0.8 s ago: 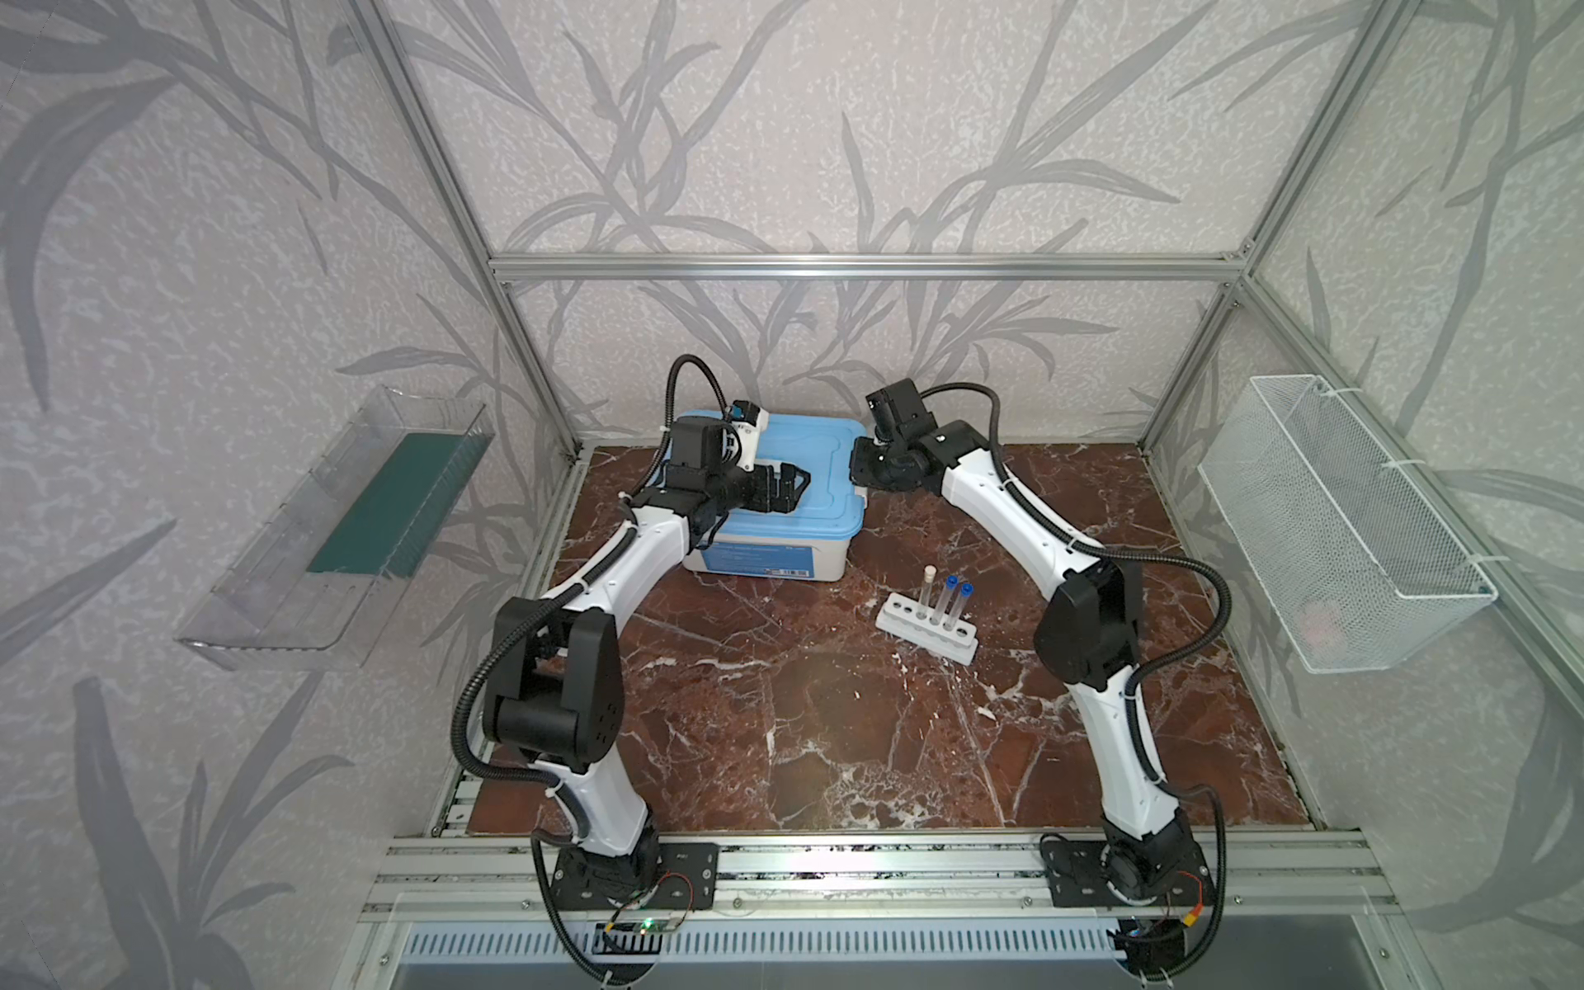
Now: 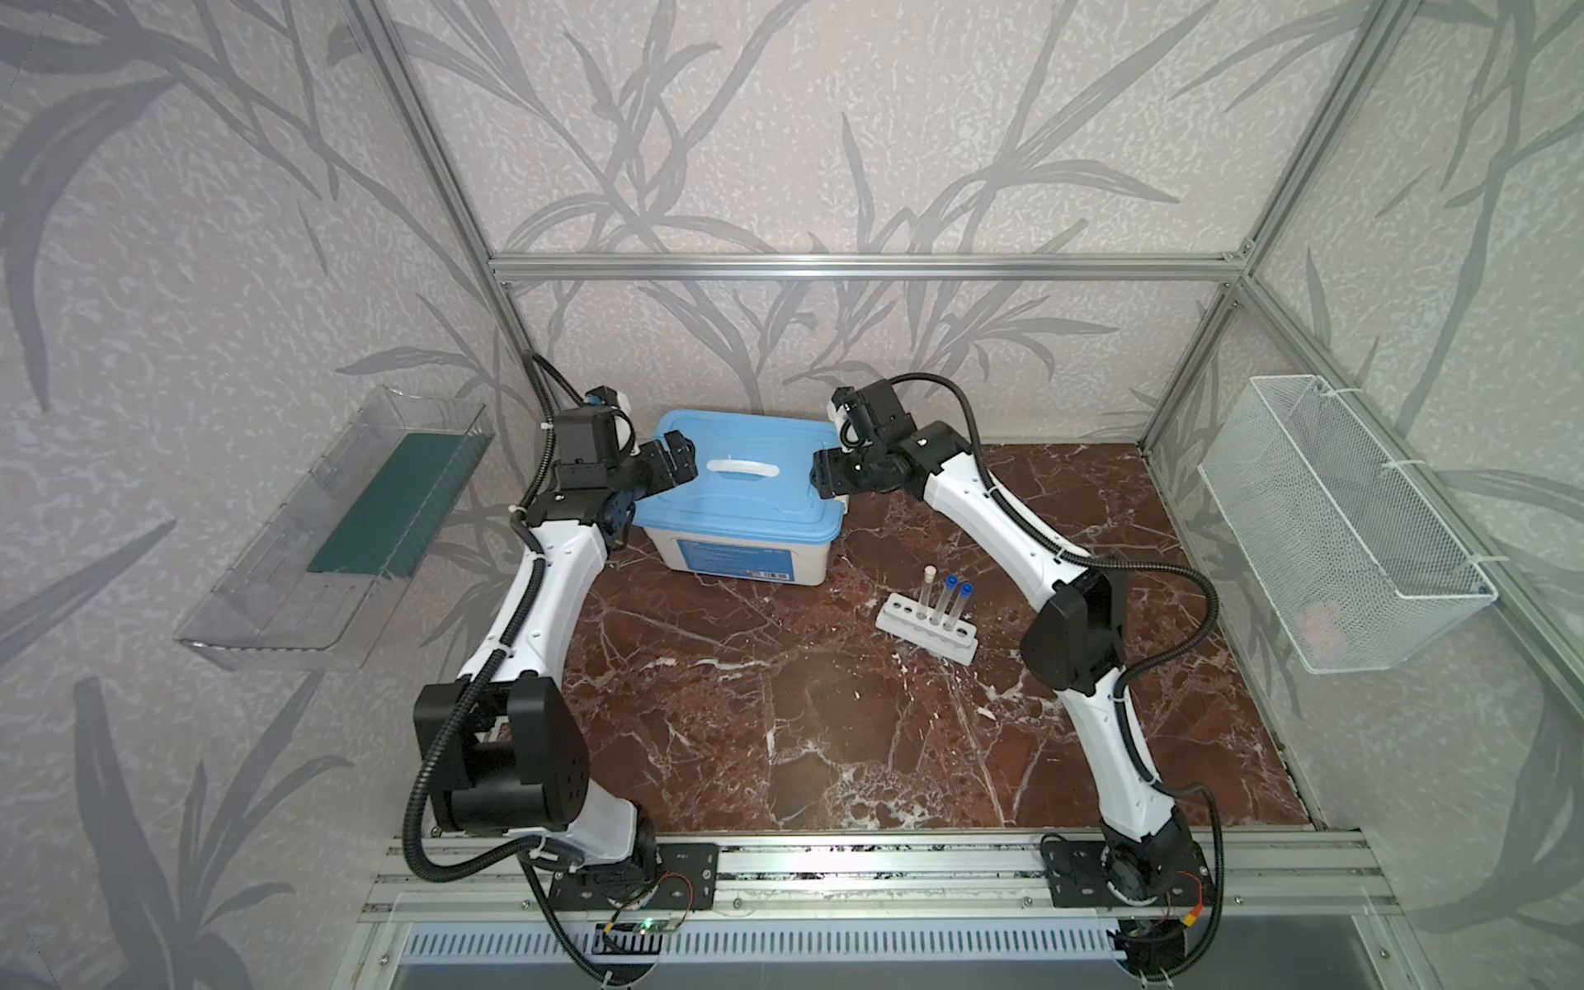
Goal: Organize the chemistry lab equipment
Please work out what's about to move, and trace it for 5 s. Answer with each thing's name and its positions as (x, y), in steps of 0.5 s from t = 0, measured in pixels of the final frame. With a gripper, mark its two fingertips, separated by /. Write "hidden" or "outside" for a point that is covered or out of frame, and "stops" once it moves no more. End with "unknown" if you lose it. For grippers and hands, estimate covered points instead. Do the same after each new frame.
storage box with blue lid: (743, 495) (740, 495) (740, 495) (743, 497) (771, 496) (781, 495) stops
robot's left gripper: (642, 463)/(695, 445) (610, 481)/(662, 457) (622, 492)/(669, 467) (644, 501)/(689, 476) (677, 503)/(723, 481) (685, 509)/(732, 485) (657, 507)/(705, 483) (658, 492)/(703, 469) (669, 485)/(709, 462) stops
robot's right gripper: (810, 477)/(845, 472) (792, 467)/(830, 453) (775, 502)/(811, 486) (792, 498)/(827, 483) (821, 489)/(856, 475) (821, 488)/(855, 475) (796, 496)/(830, 481) stops

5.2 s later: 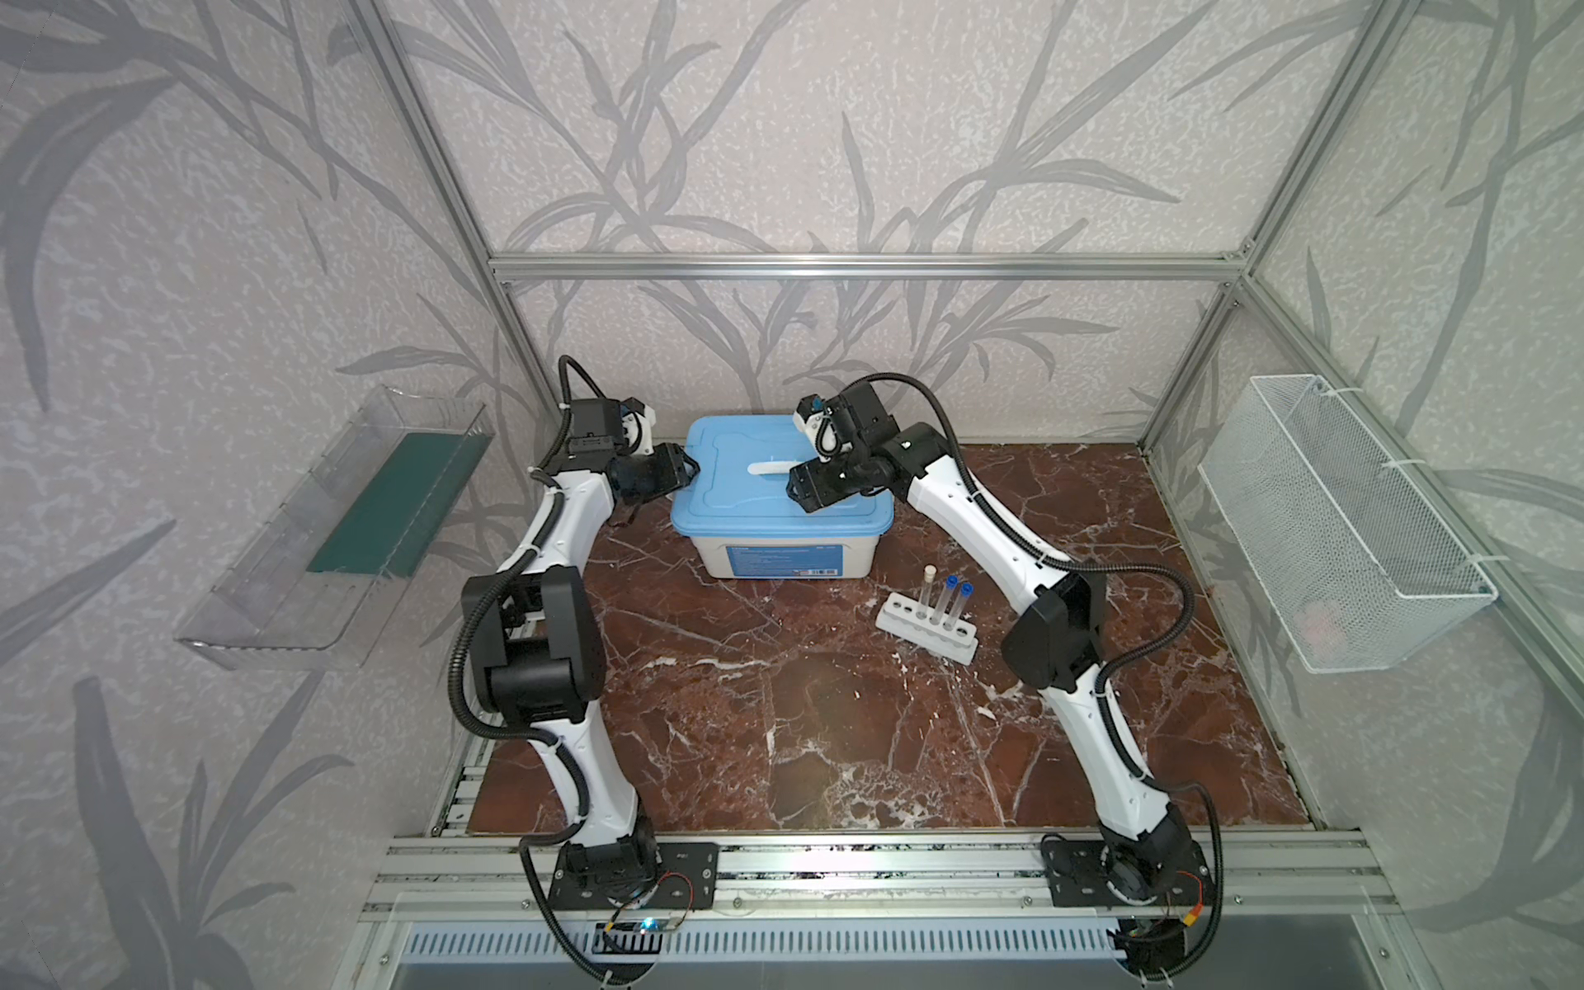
robot's left gripper: (676, 475)/(698, 467) (678, 474)/(697, 468) (679, 472)/(695, 468) (679, 471)/(695, 468) (679, 471)/(694, 468) (680, 472)/(698, 470) (662, 443)/(709, 440) (594, 500)/(662, 487) (564, 601)/(629, 571) (597, 608)/(658, 590) (622, 575)/(681, 567)
robot's right gripper: (787, 492)/(822, 478) (786, 491)/(820, 478) (785, 490)/(818, 477) (785, 490)/(818, 477) (784, 490)/(817, 477) (784, 488)/(815, 476) (787, 485)/(822, 471) (847, 456)/(895, 428) (1049, 505)/(1122, 502) (1058, 599)/(1124, 603) (1030, 587)/(1090, 585)

